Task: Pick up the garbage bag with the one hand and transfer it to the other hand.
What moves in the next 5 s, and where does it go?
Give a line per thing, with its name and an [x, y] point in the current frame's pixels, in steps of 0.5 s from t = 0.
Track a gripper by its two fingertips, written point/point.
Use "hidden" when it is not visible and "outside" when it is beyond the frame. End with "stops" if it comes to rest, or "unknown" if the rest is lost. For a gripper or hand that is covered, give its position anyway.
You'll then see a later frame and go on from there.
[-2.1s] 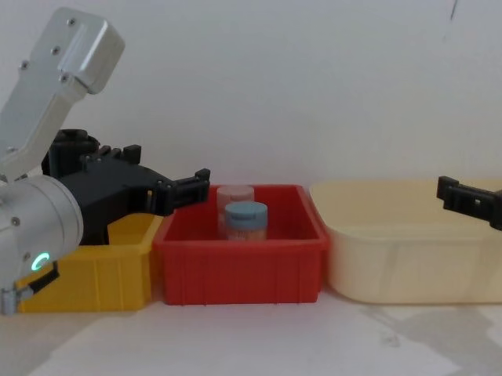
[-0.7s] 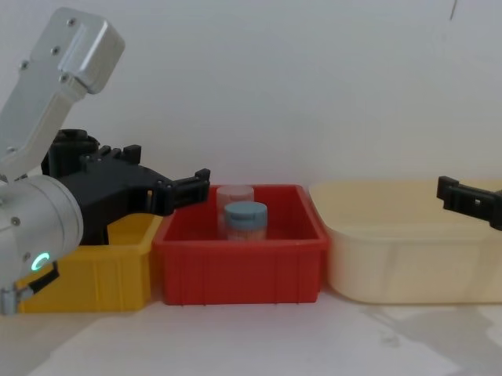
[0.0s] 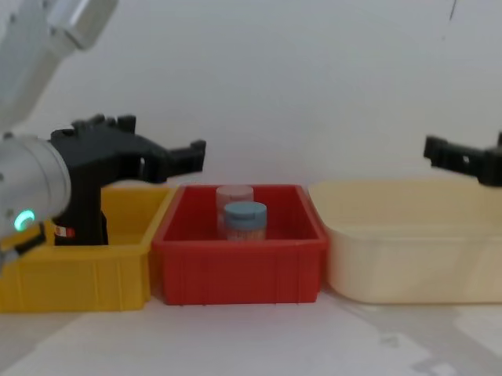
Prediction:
left gripper: [201, 156]/[130, 127] [107, 112]/[42, 91] outside [3, 142]/[0, 128] [26, 151]/[3, 138] [66, 164]/[13, 152] [102, 169]/[44, 161] [107, 175]/[50, 168] stops
right gripper: [428, 150]/[500, 143] [365, 98]/[440, 94] [289, 96]/[365, 89] [230, 118]/[304, 106] [200, 143]/[271, 127] [186, 163]/[256, 146] [190, 175]/[258, 156] [204, 188]/[269, 168] [212, 206]/[275, 184] [217, 221]/[279, 197] [220, 230]/[280, 207]

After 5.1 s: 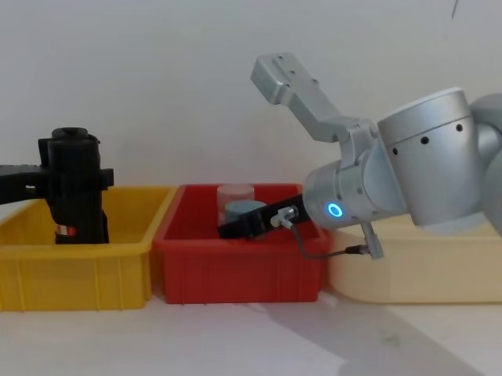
black garbage bag roll: [77, 211] [73, 210] [72, 210] [74, 204] [122, 140] [170, 76] [217, 77] [264, 90] [299, 96] [311, 98] [313, 98]
toothpick jar with blue lid: [246, 240] [246, 240] [246, 240] [246, 240] [280, 159] [314, 78] [391, 62] [453, 79] [449, 199] [407, 224] [397, 224]
left gripper: [109, 177]/[53, 171] [101, 176]/[63, 172] [96, 176]/[66, 173] [98, 170]/[68, 167] [143, 100]/[113, 100] [189, 30]/[158, 33] [236, 36]/[207, 38] [283, 53]/[257, 55] [319, 60]/[294, 61] [332, 61]/[307, 63] [334, 61]/[310, 63]
right gripper: [220, 232]/[280, 209] [224, 232]/[271, 213] [224, 232]/[269, 214] [224, 231]/[269, 213] [260, 147]/[300, 135] [296, 63]/[331, 56] [373, 47]/[407, 42] [435, 65]/[469, 59] [435, 90]/[490, 83] [430, 100]/[489, 92] [403, 100]/[463, 92]

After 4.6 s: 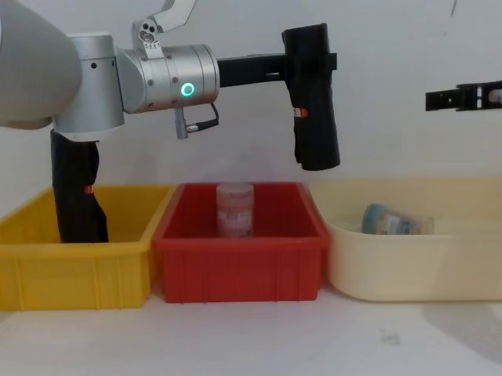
right gripper: [428, 101]/[488, 93] [397, 100]/[457, 91] [365, 99]/[426, 90] [328, 105]/[382, 96] [301, 111]/[349, 103] [293, 117]/[339, 109] [290, 128]/[335, 118] [288, 133]/[331, 122] [286, 131]/[326, 122] [290, 129]/[320, 123] [292, 128]/[316, 123]

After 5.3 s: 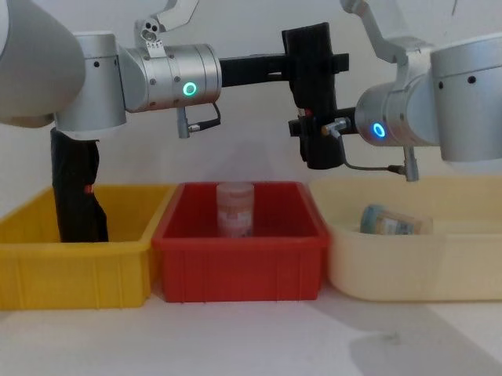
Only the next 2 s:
black garbage bag roll: [315, 96] [351, 78] [400, 68] [414, 108] [417, 158]
right gripper: [292, 128]/[316, 123] [325, 107]/[352, 103] [372, 97]/[401, 94] [378, 113]/[415, 108] [370, 123]/[420, 115]

